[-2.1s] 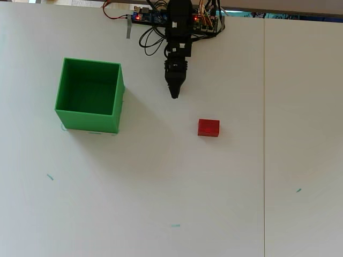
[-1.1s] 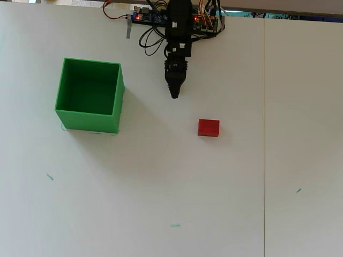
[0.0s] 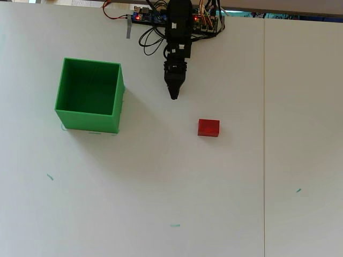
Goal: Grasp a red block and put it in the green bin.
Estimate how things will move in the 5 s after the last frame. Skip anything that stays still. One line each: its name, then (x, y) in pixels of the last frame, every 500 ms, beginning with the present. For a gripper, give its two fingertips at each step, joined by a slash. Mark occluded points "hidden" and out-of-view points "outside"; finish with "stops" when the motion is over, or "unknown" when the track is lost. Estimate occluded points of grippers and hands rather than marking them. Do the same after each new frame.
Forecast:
black gripper: (174, 99)/(174, 97) (180, 110)/(171, 102) (197, 119)/(189, 110) (196, 123)/(192, 114) (197, 127)/(196, 117) (200, 132)/(201, 121) (203, 136)/(205, 124) (206, 139)/(207, 125) (208, 140)/(209, 125) (210, 141)/(211, 125) (207, 140)/(207, 124)

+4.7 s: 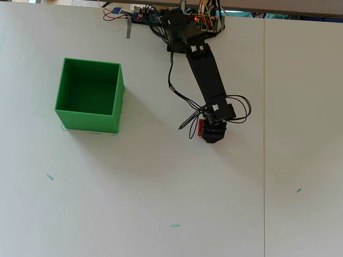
red block: (208, 128) (203, 127) (191, 122) (154, 101) (116, 81) (92, 71) (90, 74) (86, 81) (77, 109) stops
black gripper: (211, 142)/(211, 125) (204, 139)/(204, 124) (191, 132)/(191, 119) (152, 109)/(155, 98) (114, 87)/(118, 78) (90, 76)/(95, 67) (87, 80)/(92, 70) (84, 79)/(91, 70) (85, 78)/(92, 71) (103, 84)/(107, 78) (135, 90)/(137, 87)

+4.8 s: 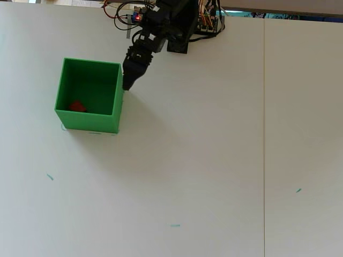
black gripper: (126, 89)/(128, 86) (150, 92)/(150, 90) (159, 96)/(160, 94) (171, 97)/(171, 96) (174, 98)/(174, 96) (174, 98)/(174, 96) (179, 98)/(179, 96) stops

